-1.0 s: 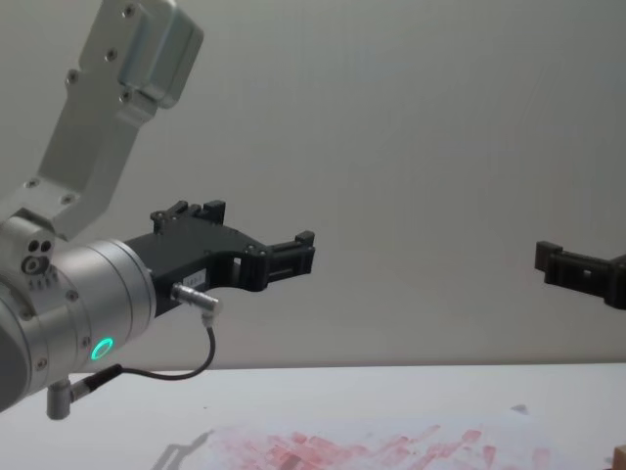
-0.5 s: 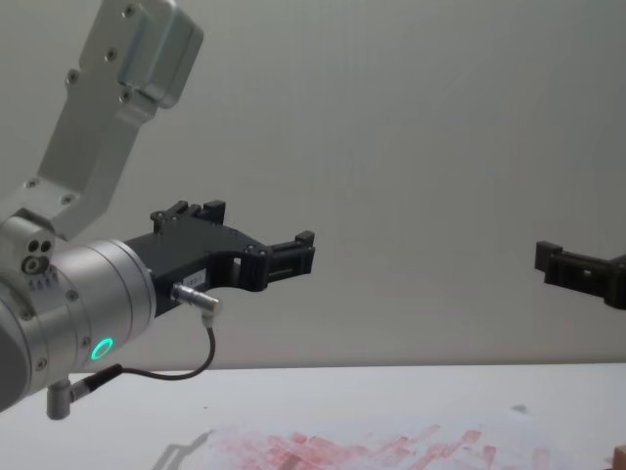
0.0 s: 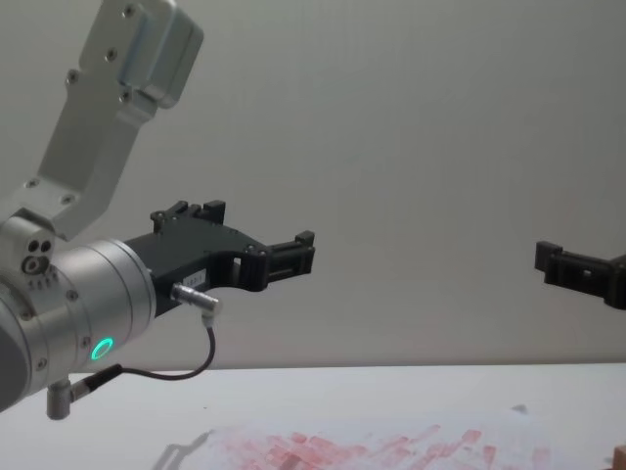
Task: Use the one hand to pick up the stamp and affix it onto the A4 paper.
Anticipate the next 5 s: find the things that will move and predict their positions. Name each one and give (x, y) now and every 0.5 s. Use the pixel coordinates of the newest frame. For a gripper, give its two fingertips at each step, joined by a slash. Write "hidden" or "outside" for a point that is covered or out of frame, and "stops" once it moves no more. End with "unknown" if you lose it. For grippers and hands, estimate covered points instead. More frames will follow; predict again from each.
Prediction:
wooden stamp: (623, 462) (623, 462) (623, 462) (623, 462) (623, 462) (623, 462) (623, 462) (623, 462) (619, 460) (590, 450) (560, 440)
right gripper: (543, 256)/(624, 228) (550, 261)/(624, 234) (607, 341)/(624, 310) outside outside (623, 468)/(624, 440) (613, 468)/(624, 443) (622, 468)/(624, 460) (619, 467)/(621, 463) (584, 450)/(595, 445) (549, 434)/(568, 427)

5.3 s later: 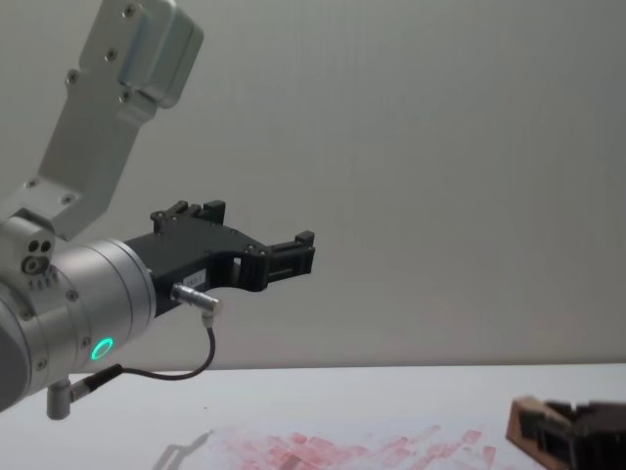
wooden stamp: (543, 434) (553, 468) (551, 468) (545, 436) (546, 361) (607, 384) hidden hidden hidden hidden hidden
right gripper: (528, 424)/(553, 416) (544, 468)/(568, 468) (541, 468)/(566, 468) (532, 430)/(556, 424) (532, 350)/(557, 343) (596, 373)/(620, 365) outside outside outside outside (616, 466)/(624, 434)

